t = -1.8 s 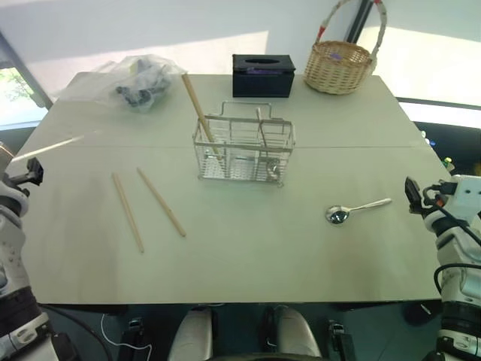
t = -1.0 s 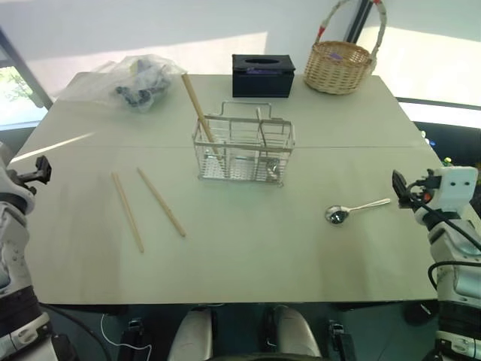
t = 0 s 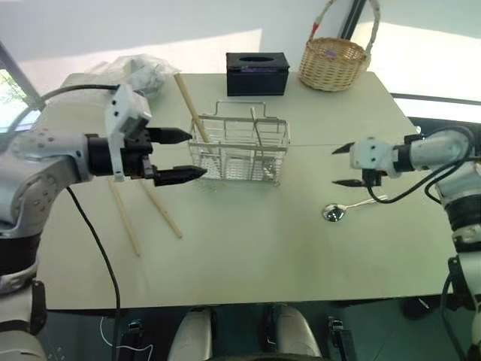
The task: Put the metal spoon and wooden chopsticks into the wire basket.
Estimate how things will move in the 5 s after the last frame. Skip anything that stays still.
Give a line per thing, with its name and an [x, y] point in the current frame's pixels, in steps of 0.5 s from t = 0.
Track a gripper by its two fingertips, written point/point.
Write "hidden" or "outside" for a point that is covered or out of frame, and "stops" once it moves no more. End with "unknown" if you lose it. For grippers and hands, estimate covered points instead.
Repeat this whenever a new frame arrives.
metal spoon: [357, 209] [357, 209] [352, 207] [332, 173] [302, 117] [271, 60] [262, 132] [259, 147] stops
left gripper: [207, 171]/[193, 137] [208, 178]/[198, 144] [212, 181]/[202, 147] [212, 174]/[201, 140] [208, 158]/[194, 125] [204, 143]/[188, 111] [202, 137]/[185, 105] [164, 92]/[135, 74] [124, 164]/[89, 158] [127, 182]/[93, 182] [116, 187]/[103, 188]
right gripper: [331, 182]/[331, 153] [365, 215]/[349, 190] [345, 211]/[341, 200] [321, 174]/[323, 169] [295, 116]/[297, 111] [268, 58]/[272, 53] [256, 106]/[276, 87] [279, 101]/[292, 49] [272, 173]/[277, 124] [265, 188]/[272, 145] [265, 184]/[274, 142]

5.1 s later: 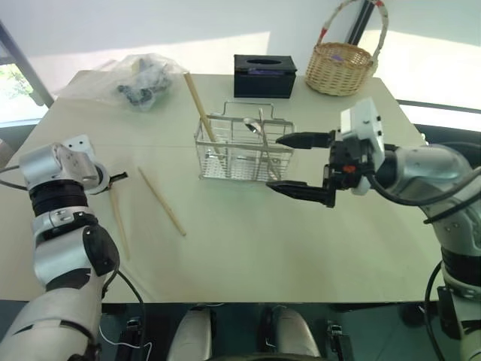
wooden chopstick: [119, 220] [105, 206] [158, 102] [202, 51] [222, 76] [233, 109] [235, 116] stops
wooden chopstick: [162, 202] [156, 204] [159, 202] [162, 202] [162, 202] [162, 202] [162, 202] [162, 202] [159, 204] [156, 206] [81, 162]
left gripper: [112, 188]/[105, 189] [93, 175]/[87, 176] [153, 66]/[147, 66] [203, 1]/[198, 0] [227, 19]/[218, 16] [231, 14]/[200, 13] [139, 97]/[103, 93] [146, 161]/[114, 166] [141, 178]/[131, 181] [136, 180]/[131, 182] [52, 132]/[47, 135]
right gripper: [265, 183]/[275, 141] [269, 185]/[277, 143] [266, 184]/[275, 141] [266, 181]/[279, 139] [270, 173]/[287, 134] [273, 165]/[291, 129] [269, 166]/[286, 128] [263, 173]/[278, 134] [262, 177]/[277, 138] stops

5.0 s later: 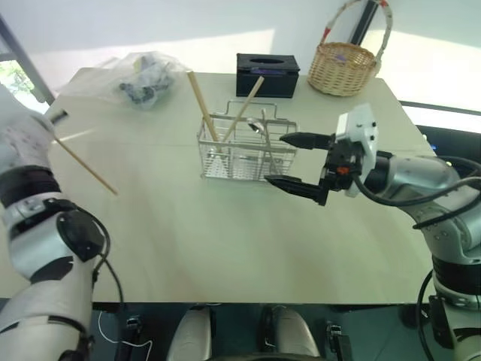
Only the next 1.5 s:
wooden chopstick: [81, 162] [176, 58] [205, 65] [227, 105]
left gripper: [52, 132]/[47, 135] [159, 22]/[153, 22] [207, 13]/[202, 10] [219, 42]/[192, 33]

